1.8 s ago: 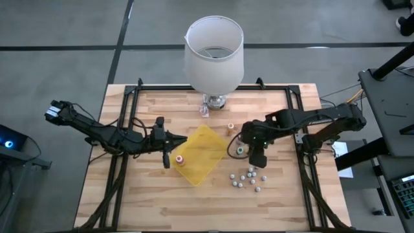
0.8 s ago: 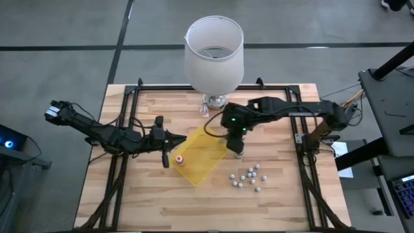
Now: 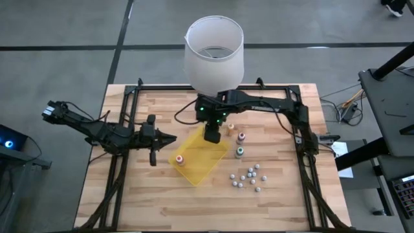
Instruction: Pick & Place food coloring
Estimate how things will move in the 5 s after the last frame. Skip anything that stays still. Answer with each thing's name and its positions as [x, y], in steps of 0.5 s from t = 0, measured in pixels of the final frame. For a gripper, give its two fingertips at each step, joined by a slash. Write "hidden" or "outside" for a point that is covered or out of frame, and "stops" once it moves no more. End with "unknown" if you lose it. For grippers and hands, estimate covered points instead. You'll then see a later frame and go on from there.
robot's right gripper: [207, 131]/[208, 127] [206, 129]/[207, 125] [205, 129]/[206, 126] [206, 129]/[206, 126] [206, 130]/[206, 126] [205, 130]/[206, 124] [212, 129]/[212, 122] [228, 133]/[229, 127] [238, 142]/[238, 135] [241, 150]/[240, 143] [240, 155]/[239, 146]

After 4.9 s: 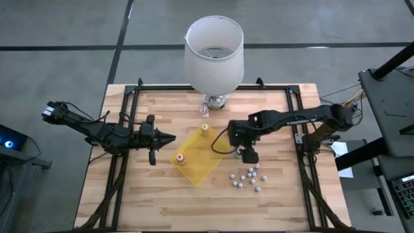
robot's right gripper: [240, 154]/[239, 145] [240, 157]/[238, 148] [240, 156]/[239, 147] [240, 156]/[238, 147] [239, 156]/[237, 147] [239, 157]/[237, 148] [239, 155]/[238, 151] [237, 153]/[236, 149] [224, 147]/[224, 142] [213, 143]/[213, 139] [206, 136]/[206, 132]

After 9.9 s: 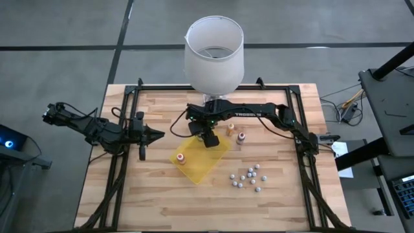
robot's right gripper: [202, 137]/[200, 130] [199, 134]/[197, 127] [205, 133]/[204, 126] [218, 139]/[217, 132] [228, 138]/[229, 131] [248, 142]/[250, 136] [252, 138]/[254, 133] [247, 142]/[249, 136] [245, 145]/[247, 139] [240, 147]/[242, 138] [238, 147]/[239, 139]

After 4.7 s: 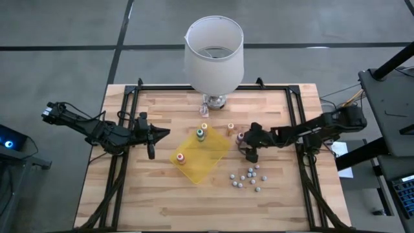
purple food coloring bottle: [240, 138] [239, 139] [239, 139] [239, 139] [239, 139] [238, 139] [238, 136] [236, 127] [228, 129] [220, 132] [214, 133]
robot's left gripper: [169, 131]/[169, 131] [169, 131]/[169, 131] [169, 130]/[169, 130] [169, 130]/[169, 130] [169, 128]/[169, 128] [168, 125]/[168, 125] [169, 121]/[170, 123] [180, 118]/[183, 126] [199, 116]/[203, 125] [204, 122]/[207, 130] [205, 123]/[208, 131]
robot's right gripper: [240, 148]/[242, 139] [237, 146]/[239, 138] [236, 144]/[238, 137] [236, 143]/[239, 136] [236, 143]/[239, 136] [235, 142]/[236, 138] [238, 139]/[239, 135] [233, 127]/[234, 123] [221, 130]/[222, 126] [214, 137]/[214, 132] [213, 137]/[213, 132]

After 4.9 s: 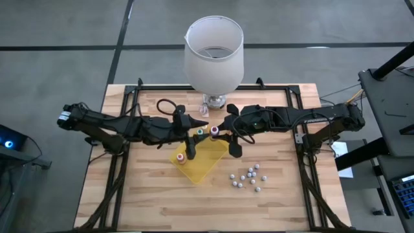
purple food coloring bottle: [214, 133] [214, 133] [215, 133] [215, 133] [215, 133] [215, 133] [215, 133] [214, 133] [209, 133] [204, 133] [201, 135]
robot's left gripper: [206, 123]/[209, 131] [199, 118]/[201, 126] [200, 119]/[202, 127] [209, 121]/[210, 130] [214, 127]/[215, 135] [214, 126]/[216, 134] [215, 126]/[215, 131] [214, 127]/[214, 131] [209, 126]/[210, 130] [204, 127]/[205, 132] [201, 131]/[202, 135]
robot's right gripper: [213, 137]/[213, 132] [213, 137]/[213, 132] [213, 137]/[213, 132] [213, 137]/[213, 132] [214, 137]/[214, 132] [214, 137]/[214, 132] [214, 137]/[214, 132] [214, 139]/[214, 131] [229, 138]/[229, 128] [242, 138]/[243, 128] [242, 138]/[243, 129]

